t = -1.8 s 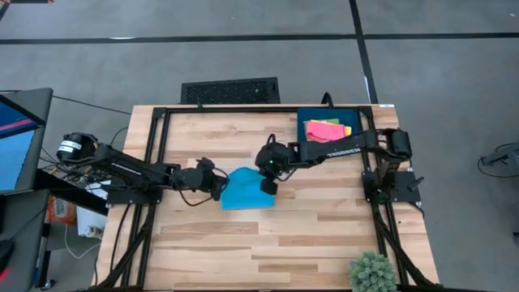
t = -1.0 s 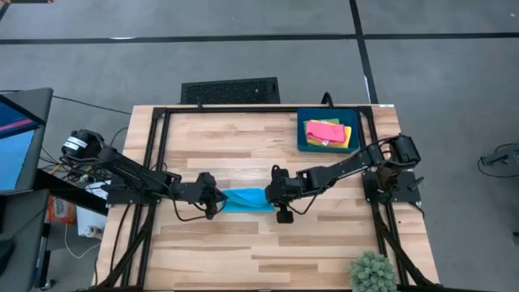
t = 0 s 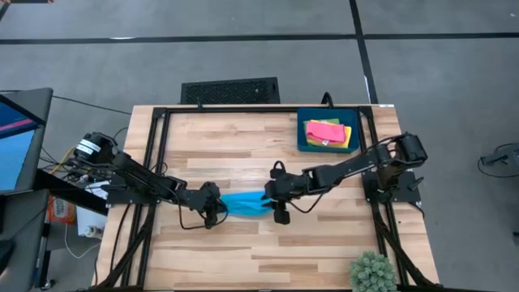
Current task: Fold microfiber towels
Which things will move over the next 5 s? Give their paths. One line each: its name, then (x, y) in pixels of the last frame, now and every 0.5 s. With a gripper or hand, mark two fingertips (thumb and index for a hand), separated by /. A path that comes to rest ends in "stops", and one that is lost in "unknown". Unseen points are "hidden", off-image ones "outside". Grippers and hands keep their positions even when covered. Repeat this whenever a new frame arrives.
robot's left gripper: (228, 210)/(228, 210) (227, 213)/(227, 213) (224, 212)/(225, 217) (221, 219)/(221, 226) (224, 215)/(225, 223) (224, 220)/(225, 229) (226, 216)/(225, 225) (227, 220)/(225, 228) (227, 219)/(226, 225) (229, 214)/(229, 214) (226, 204)/(226, 204)
robot's right gripper: (263, 206)/(262, 199) (264, 214)/(264, 208) (264, 216)/(263, 210) (261, 214)/(261, 208) stops

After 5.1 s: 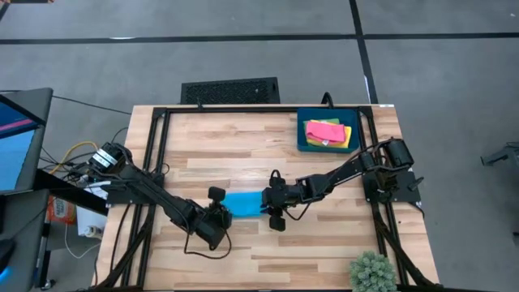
robot's left gripper: (229, 209)/(228, 209) (230, 210)/(230, 210) (226, 209)/(226, 212) (219, 200)/(218, 211) (230, 205)/(230, 206) (220, 208)/(220, 208) (231, 198)/(231, 198) (230, 210)/(230, 210) (230, 211)/(230, 211) (228, 210)/(228, 210) (226, 197)/(226, 197)

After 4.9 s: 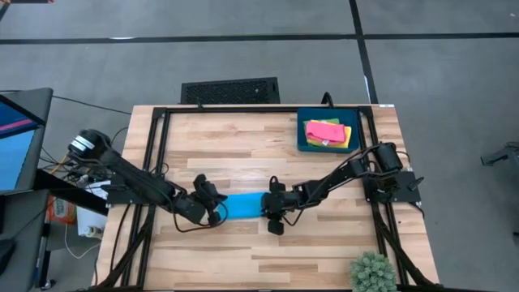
blue microfiber towel: (245, 205) (244, 204) (241, 204) (242, 203) (244, 202) (245, 204) (245, 204) (245, 205) (255, 187) (279, 145) (310, 133)
robot's left gripper: (227, 196)/(227, 196) (225, 195)/(225, 195) (224, 195)/(224, 195) (227, 191)/(227, 191) (226, 200)/(226, 200) (229, 202)/(229, 202) (230, 203)/(230, 203) (230, 203)/(230, 203) (231, 199)/(231, 199) (219, 175)/(219, 175) (218, 174)/(218, 174)
robot's right gripper: (262, 215)/(263, 210) (261, 212)/(262, 207) (257, 199)/(258, 194) (255, 197)/(256, 192) (259, 195)/(260, 190) (271, 189)/(278, 182) (263, 201)/(274, 194) (260, 206)/(267, 202) (266, 191)/(267, 190) (286, 141)/(287, 141) (331, 123)/(332, 122)

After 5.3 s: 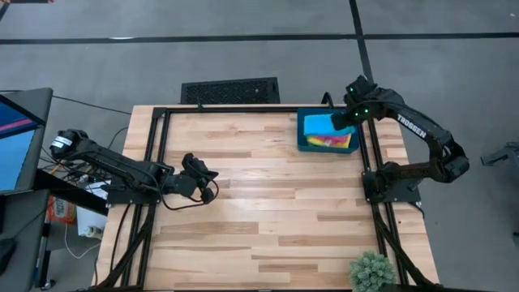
robot's left gripper: (218, 174)/(218, 174) (219, 173)/(219, 173) (216, 168)/(216, 168) (207, 153)/(207, 153) (199, 171)/(199, 171) (190, 178)/(190, 178) (199, 182)/(199, 182) (201, 185)/(201, 185) stops
robot's right gripper: (345, 121)/(346, 121) (341, 124)/(347, 122) (343, 108)/(353, 107) (327, 90)/(335, 84) (311, 125)/(314, 117) (314, 140)/(317, 133) (318, 150)/(320, 142) (318, 158)/(321, 150) stops

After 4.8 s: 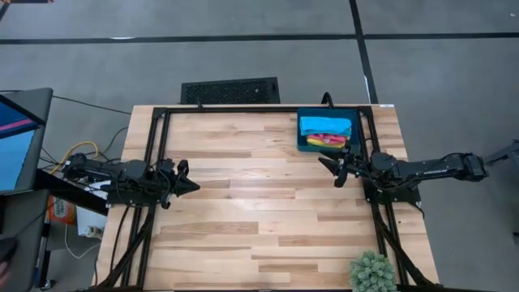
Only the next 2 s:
human hand: (0, 264)/(6, 263) (0, 251)/(19, 245) (1, 248)/(20, 250) stops

